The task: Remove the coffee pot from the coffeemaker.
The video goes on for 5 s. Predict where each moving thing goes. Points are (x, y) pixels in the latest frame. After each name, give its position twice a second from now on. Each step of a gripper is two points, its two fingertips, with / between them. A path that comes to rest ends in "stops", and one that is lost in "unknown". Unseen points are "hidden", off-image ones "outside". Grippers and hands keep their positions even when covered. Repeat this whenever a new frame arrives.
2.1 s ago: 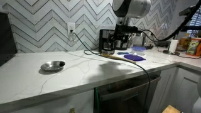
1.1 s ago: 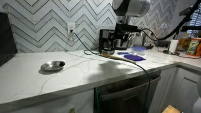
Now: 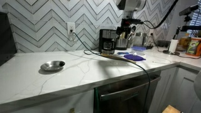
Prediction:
gripper: (126, 38)/(119, 39) (125, 38)/(118, 39) (122, 38)/(116, 39) (121, 40)/(115, 41) (120, 41)/(115, 41) (118, 41)/(113, 41) (116, 42)/(112, 43) (114, 43)/(111, 43) stops

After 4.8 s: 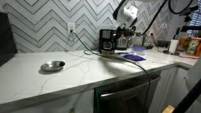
glass coffee pot with black handle: (109, 45) (108, 45) (107, 45) (103, 41) (91, 37) (77, 40) (67, 43) (65, 48) (62, 51) (62, 52) (62, 53)
gripper: (113, 42)/(112, 42) (113, 42)/(112, 43) (112, 41)/(111, 41) (108, 37)/(107, 37) (97, 33)/(97, 33) (82, 33)/(81, 34) (71, 39)/(70, 40) (68, 43)/(67, 44) (68, 46)/(67, 47) (69, 49)/(67, 50) (69, 48)/(67, 50)

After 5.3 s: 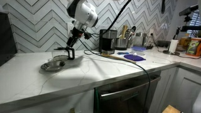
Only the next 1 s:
gripper: (71, 46)/(67, 49) (80, 41)/(74, 42) (92, 34)/(84, 33)

